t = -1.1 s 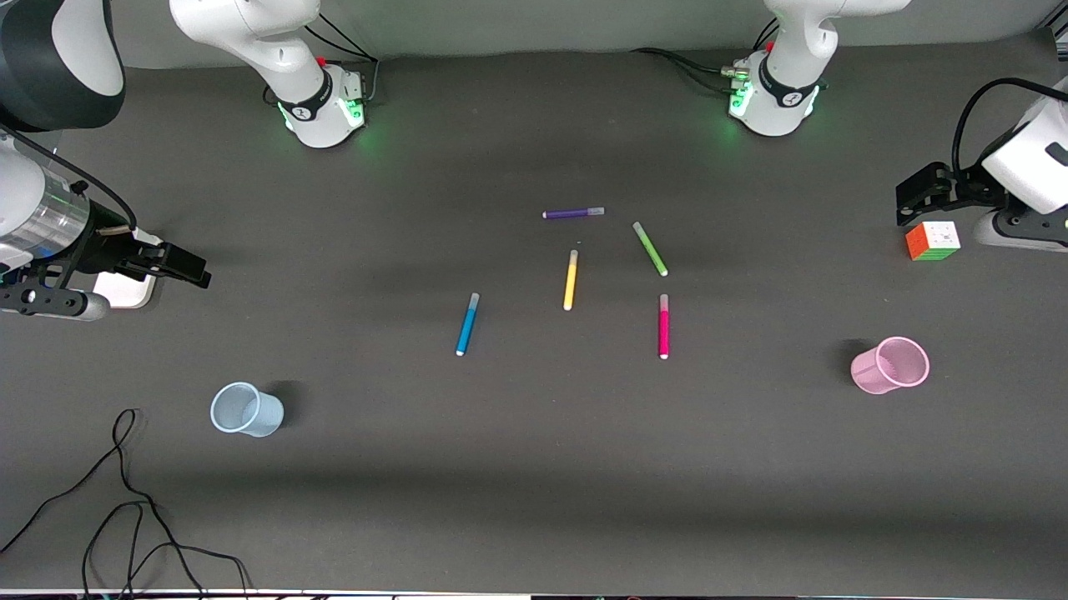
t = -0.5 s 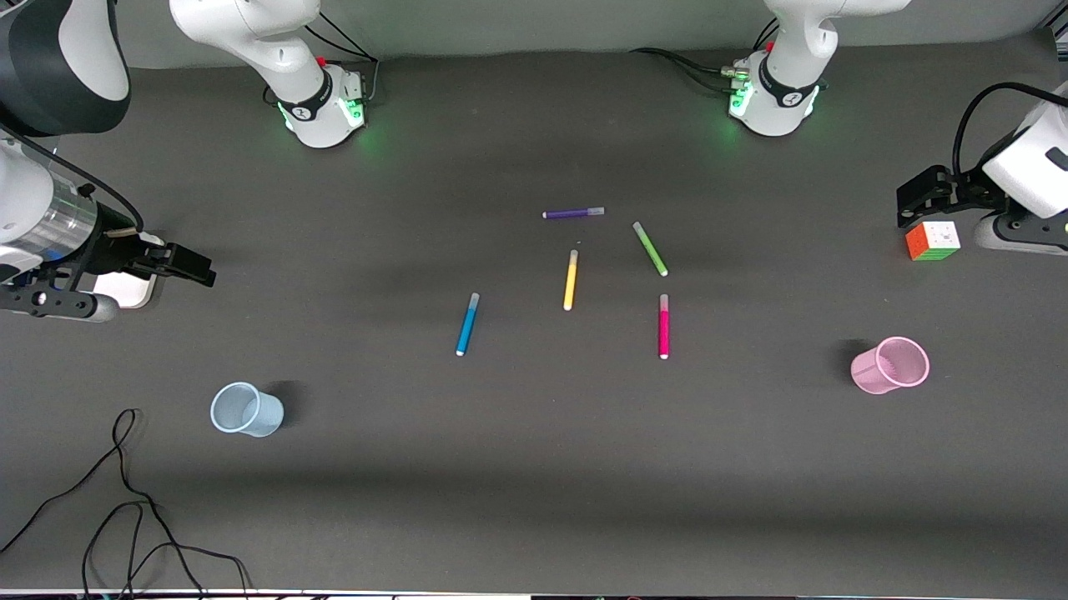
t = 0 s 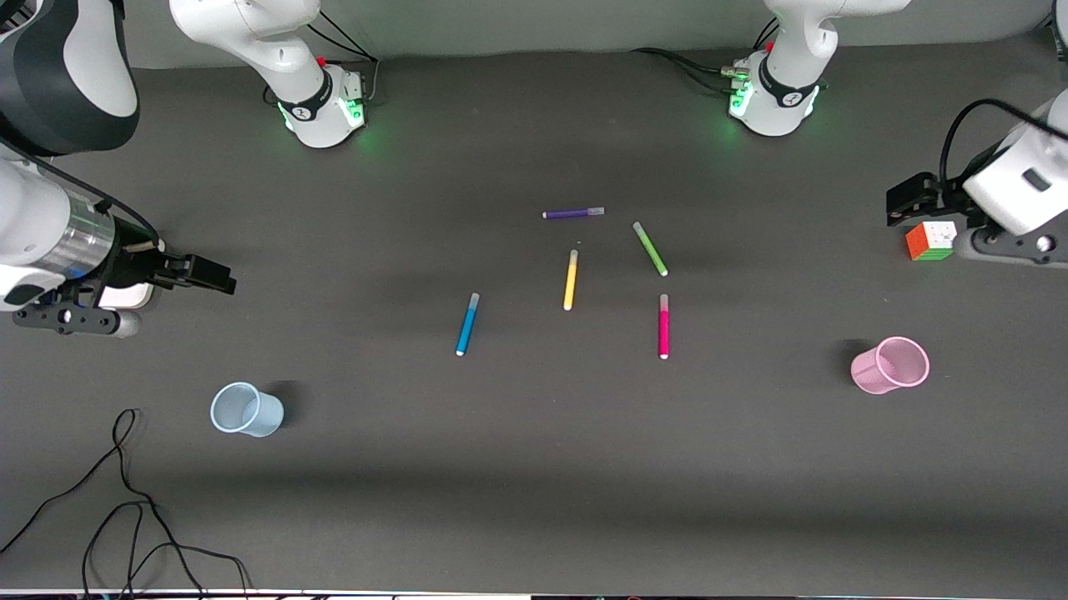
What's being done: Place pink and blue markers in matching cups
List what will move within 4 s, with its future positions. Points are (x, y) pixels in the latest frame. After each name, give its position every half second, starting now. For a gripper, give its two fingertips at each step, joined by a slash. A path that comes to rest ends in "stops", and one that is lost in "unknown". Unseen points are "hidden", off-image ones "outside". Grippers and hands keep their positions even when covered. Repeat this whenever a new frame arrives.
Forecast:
robot's left gripper: (892, 220)/(965, 226) (851, 245)/(917, 255) (763, 286)/(819, 295) (703, 314)/(753, 320) (664, 328)/(708, 333) (638, 324)/(680, 330) stops
robot's right gripper: (177, 283)/(232, 288) (261, 325)/(314, 324) (362, 346)/(408, 343) (404, 344)/(447, 345) (434, 342)/(474, 345) (439, 338)/(478, 342) (447, 337)/(473, 340) (457, 336)/(464, 337) (447, 347)/(455, 349)

